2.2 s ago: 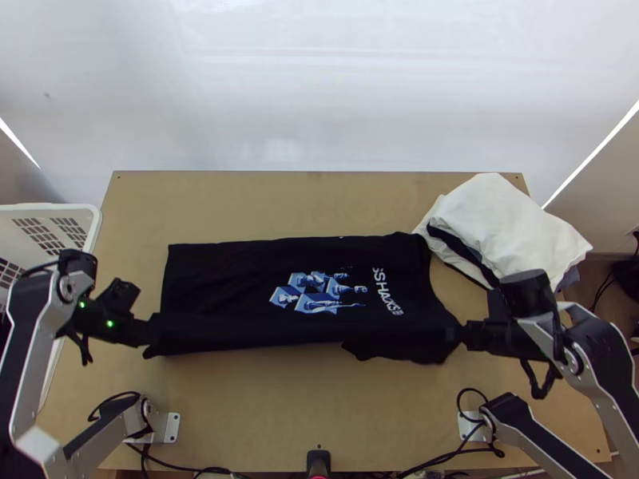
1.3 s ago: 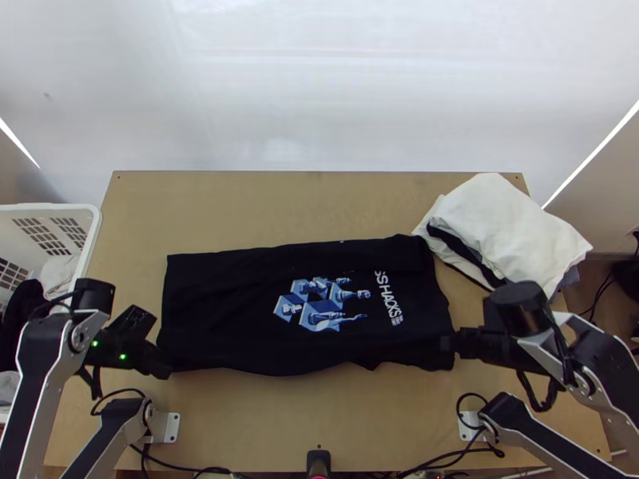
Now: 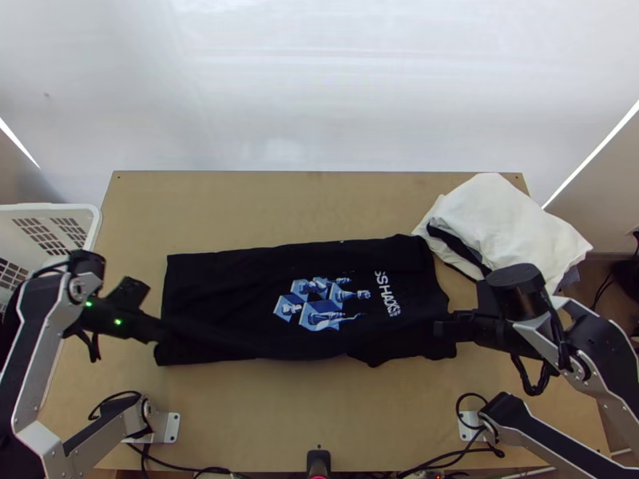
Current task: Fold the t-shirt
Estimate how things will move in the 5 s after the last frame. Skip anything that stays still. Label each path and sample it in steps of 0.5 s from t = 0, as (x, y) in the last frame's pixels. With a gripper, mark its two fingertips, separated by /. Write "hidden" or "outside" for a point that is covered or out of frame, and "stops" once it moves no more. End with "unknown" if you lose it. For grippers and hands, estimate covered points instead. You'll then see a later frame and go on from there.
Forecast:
black t-shirt with blue print: (308, 300) (302, 291) (297, 282) (295, 276) (296, 275) (297, 275) (297, 275) (297, 275) (298, 274) (294, 273) (262, 274)
robot's left gripper: (170, 335)/(170, 335) (164, 311)/(164, 311) (161, 279)/(161, 279) (162, 259)/(162, 259) (155, 267)/(178, 265) (136, 281)/(159, 273) (147, 298)/(166, 288) (163, 298)/(180, 290) (189, 289)/(204, 283) (189, 279)/(189, 279) (127, 276)/(127, 276)
robot's right gripper: (440, 320)/(440, 320) (429, 292)/(430, 292) (419, 245)/(420, 245) (406, 224)/(406, 224) (392, 224)/(427, 228) (384, 225)/(423, 227) (358, 231)/(395, 234) (358, 235)/(395, 237) (365, 231)/(402, 234) (371, 226)/(409, 229) (374, 226)/(411, 229)

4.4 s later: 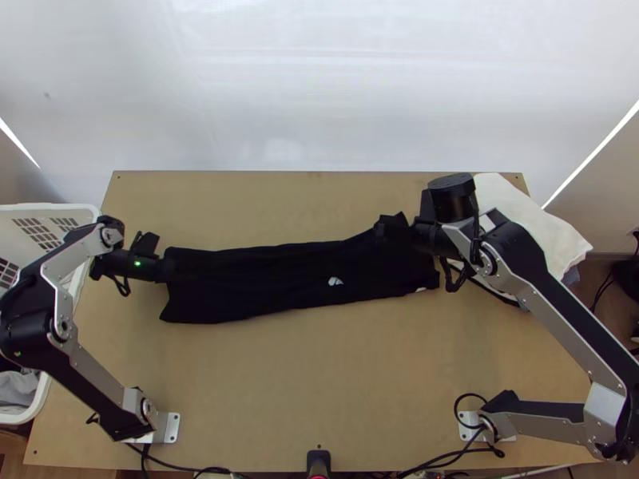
black t-shirt with blue print: (299, 272) (266, 274) (234, 275) (211, 271) (196, 264) (214, 264) (241, 265) (262, 268) stops
robot's left gripper: (192, 279)/(192, 279) (135, 275)/(135, 275) (114, 277)/(115, 277) (74, 275)/(74, 275) (92, 241)/(93, 241) (204, 220)/(204, 220) (267, 245)/(267, 246) (301, 225)/(330, 237) (236, 211)/(267, 221) (192, 256)/(220, 268) (182, 287)/(210, 303)
robot's right gripper: (371, 226)/(408, 230) (374, 226)/(411, 229) (376, 229)/(413, 232) (378, 233)/(416, 236) (380, 234)/(417, 237) (389, 234)/(426, 238) (398, 231)/(436, 236) (398, 228)/(435, 234) (347, 245)/(384, 246) (316, 253)/(350, 258) (320, 248)/(351, 255)

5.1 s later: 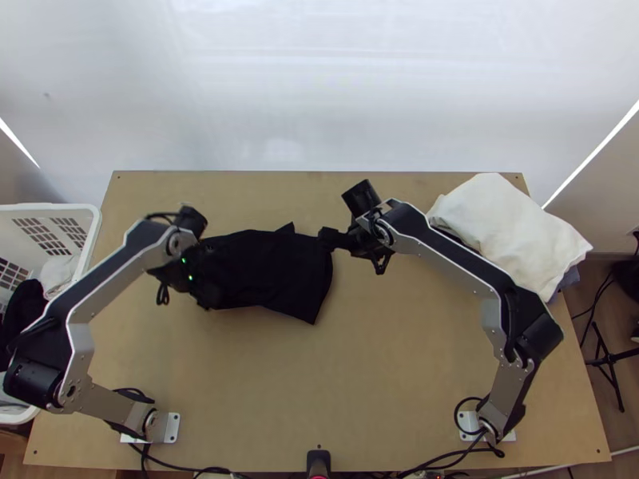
robot's left gripper: (184, 293)/(211, 310) (188, 298)/(214, 315) (187, 280)/(216, 294) (193, 281)/(221, 291) (192, 303)/(198, 304) (179, 302)/(204, 306) (174, 297)/(202, 302) (170, 294)/(199, 298) (161, 293)/(190, 297) (154, 292)/(184, 295) (148, 289)/(178, 293)
robot's right gripper: (320, 247)/(351, 254) (319, 245)/(341, 250) (318, 244)/(338, 249) (318, 244)/(338, 248) (323, 245)/(343, 249) (315, 239)/(334, 243) (307, 230)/(321, 233) (308, 247)/(329, 250) (309, 234)/(310, 234) (288, 211)/(288, 211) (295, 209)/(298, 209)

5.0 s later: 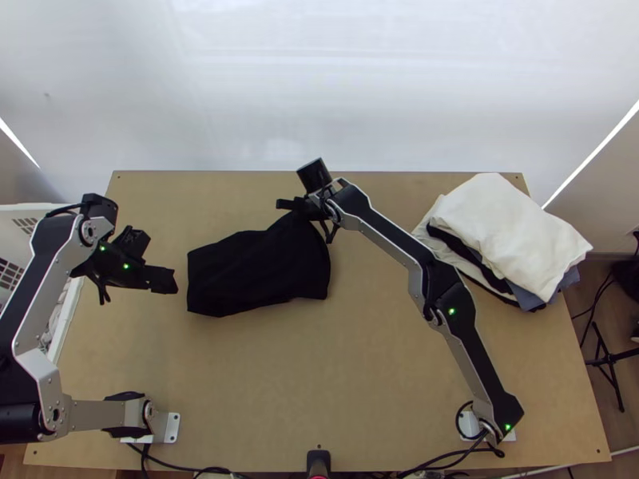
black t-shirt with blue print: (263, 264) (263, 266) (263, 266) (263, 266) (252, 271) (265, 250) (333, 220) (402, 189) (471, 158) (484, 175) (497, 193)
robot's left gripper: (148, 289)/(178, 293) (154, 283)/(184, 289) (156, 280)/(186, 286) (156, 279)/(186, 285) (154, 277)/(185, 283) (147, 280)/(178, 285) (149, 278)/(180, 283) (149, 273)/(180, 279) (146, 269)/(178, 275) (147, 270)/(179, 276) (142, 274)/(174, 280)
robot's right gripper: (295, 209)/(298, 209) (293, 222)/(324, 223) (304, 247)/(335, 250) (299, 253)/(326, 260) (263, 267)/(290, 270) (289, 238)/(292, 239) (334, 179)/(338, 180) (426, 117)/(429, 121) (489, 129)/(491, 132) (518, 146)/(520, 150) (535, 174)/(537, 178)

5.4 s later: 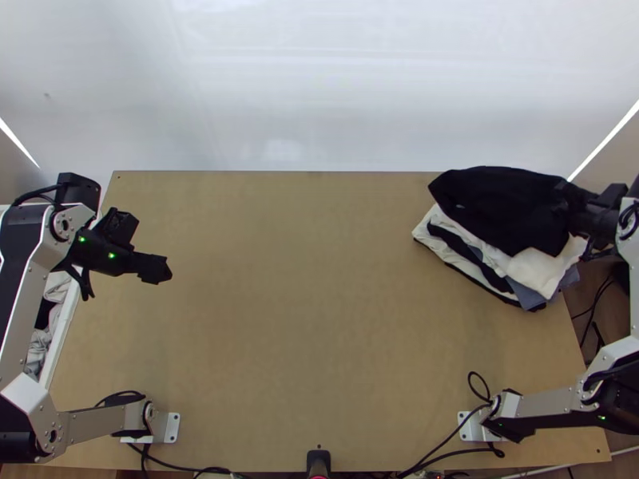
black t-shirt with blue print: (507, 208) (509, 209) (510, 211) (511, 215) (508, 220) (508, 222) (508, 222) (510, 222) (516, 222) (520, 223) (515, 225)
robot's left gripper: (140, 272)/(172, 279) (140, 271)/(172, 277) (139, 266)/(172, 272) (132, 263)/(166, 269) (127, 265)/(163, 271) (128, 266)/(165, 271) (128, 264)/(165, 267) (132, 267)/(168, 268) (130, 270)/(166, 271) (130, 267)/(166, 267) (130, 266)/(166, 265)
robot's right gripper: (547, 205)/(550, 209) (567, 206)/(594, 231) (599, 157)/outside (514, 193)/(552, 204) (497, 220)/(532, 229) (526, 167)/(573, 175) (451, 176)/(489, 176) (446, 192)/(482, 193) (523, 181)/(560, 193) (523, 200)/(558, 214) (512, 204)/(547, 217)

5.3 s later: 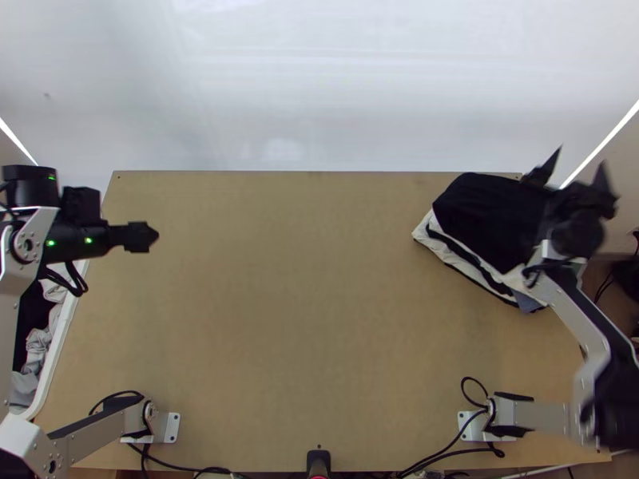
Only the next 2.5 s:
robot's left gripper: (123, 238)/(160, 237) (84, 211)/(124, 207) (36, 241)/(85, 234) (68, 283)/(111, 274) (84, 298)/(123, 288) (85, 300)/(124, 290)
robot's right gripper: (554, 144)/(600, 159) (604, 170)/outside (529, 265)/(592, 258) (467, 273)/(515, 262) (442, 284)/(481, 274) (445, 295)/(484, 285)

